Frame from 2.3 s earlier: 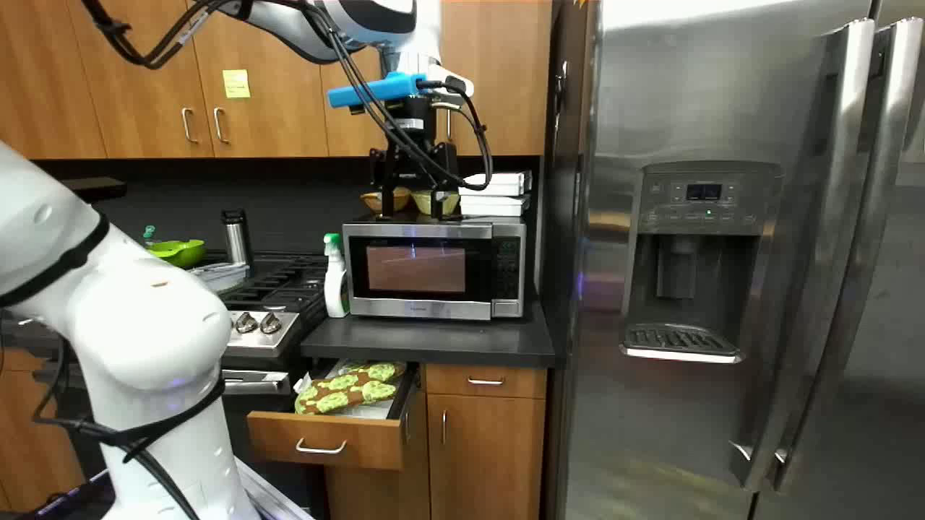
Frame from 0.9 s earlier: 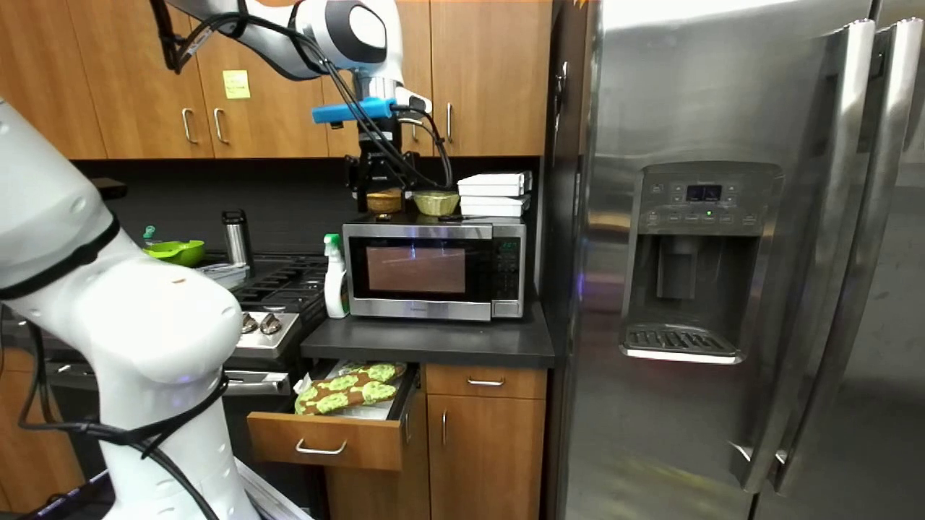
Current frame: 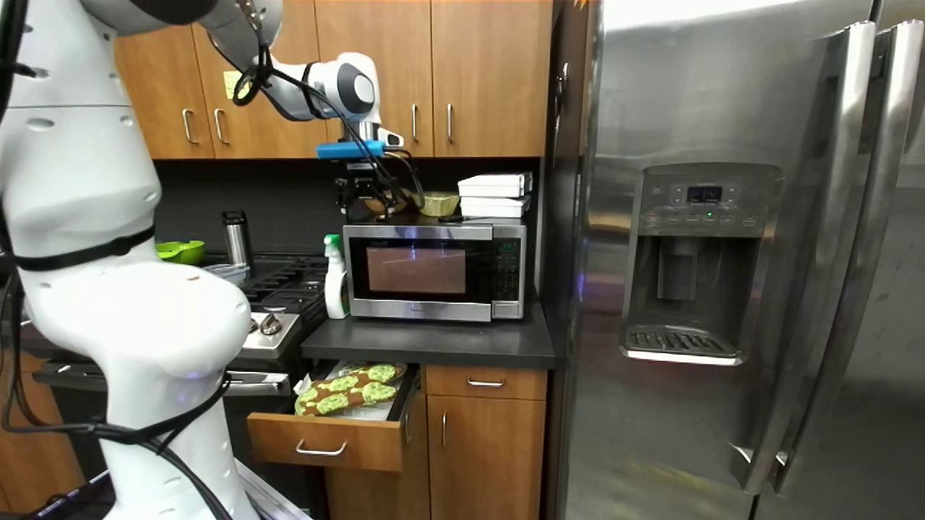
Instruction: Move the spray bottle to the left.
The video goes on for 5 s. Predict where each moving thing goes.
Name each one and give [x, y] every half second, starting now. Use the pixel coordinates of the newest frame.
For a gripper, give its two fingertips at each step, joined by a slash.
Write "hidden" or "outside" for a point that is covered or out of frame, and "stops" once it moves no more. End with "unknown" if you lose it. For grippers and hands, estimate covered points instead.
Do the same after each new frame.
gripper: [386, 224]/[351, 225] [373, 230]/[339, 230] [366, 228]/[334, 227] [353, 226]/[321, 223] [340, 228]/[309, 225] [337, 232]/[307, 229] [336, 232]/[306, 228] [331, 235]/[301, 232] [338, 236]/[309, 235] stops

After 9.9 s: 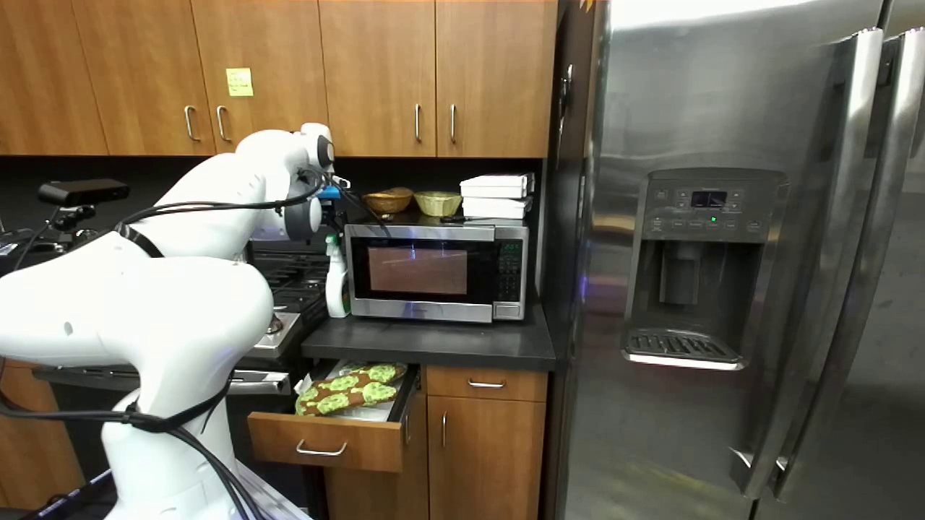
gripper: [335, 244]/[307, 244] [337, 243]/[309, 244] [339, 243]/[318, 245] [337, 245]/[326, 246] [337, 245]/[325, 246] [335, 246]/[324, 247] [334, 247]/[322, 248] [329, 248]/[317, 248] [325, 247]/[314, 248] stops

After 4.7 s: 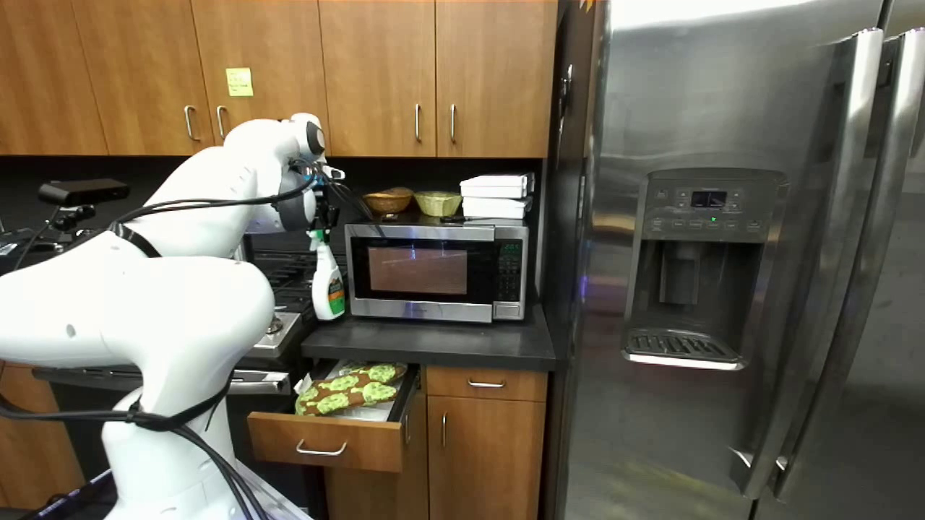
white spray bottle with green nozzle: [327, 279] [327, 278] [327, 275] [325, 271] [322, 267] [322, 261] [318, 256] [312, 254] [306, 253] [299, 252] [287, 255]
gripper: [324, 241]/[312, 242] [323, 241]/[312, 242] [324, 238]/[312, 239] [323, 233]/[312, 234] [317, 229]/[306, 231] [316, 223]/[305, 225] [311, 218]/[299, 220] [305, 216]/[293, 218] [300, 215]/[288, 217] [295, 214]/[282, 215] [283, 216]/[270, 217]

